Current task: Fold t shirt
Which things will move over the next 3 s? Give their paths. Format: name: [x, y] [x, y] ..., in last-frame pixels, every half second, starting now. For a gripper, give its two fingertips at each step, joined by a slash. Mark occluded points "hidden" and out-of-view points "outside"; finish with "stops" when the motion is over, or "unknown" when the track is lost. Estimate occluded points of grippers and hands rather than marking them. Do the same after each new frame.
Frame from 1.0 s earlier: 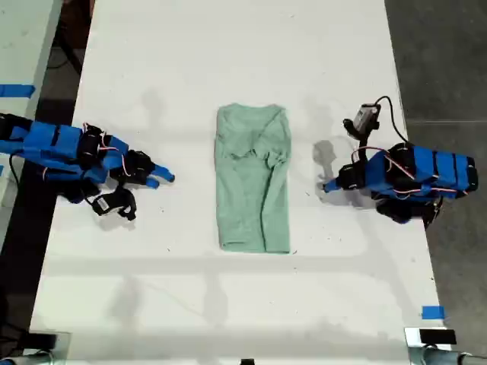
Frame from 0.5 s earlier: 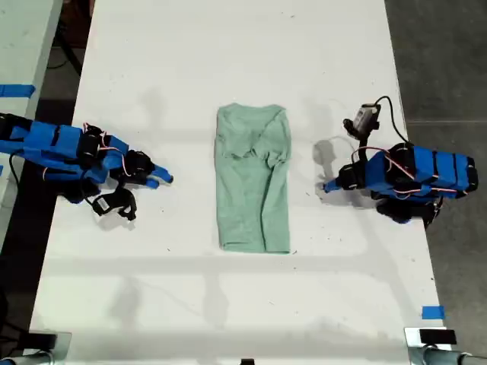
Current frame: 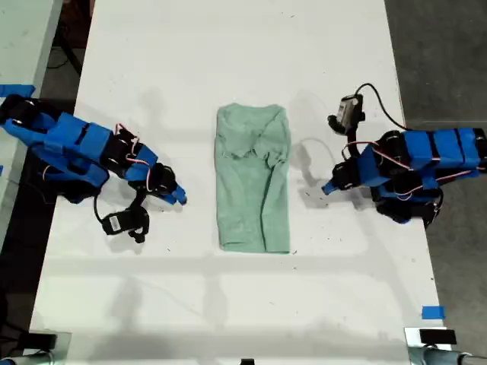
green t-shirt: [253, 179] [253, 179] [253, 179] [253, 180] [250, 172] [247, 162] [243, 153]
robot's left gripper: [177, 201]/[181, 201] [223, 233]/[240, 239] [217, 236]/[235, 243] [226, 245]/[226, 245] [240, 253]/[240, 253] [246, 165]/[246, 165] [205, 113]/[222, 104]
robot's right gripper: [330, 188]/[329, 188] [306, 212]/[291, 222] [296, 223]/[280, 233] [285, 235]/[284, 236] [272, 222]/[271, 223] [265, 153]/[264, 153] [292, 101]/[281, 101]

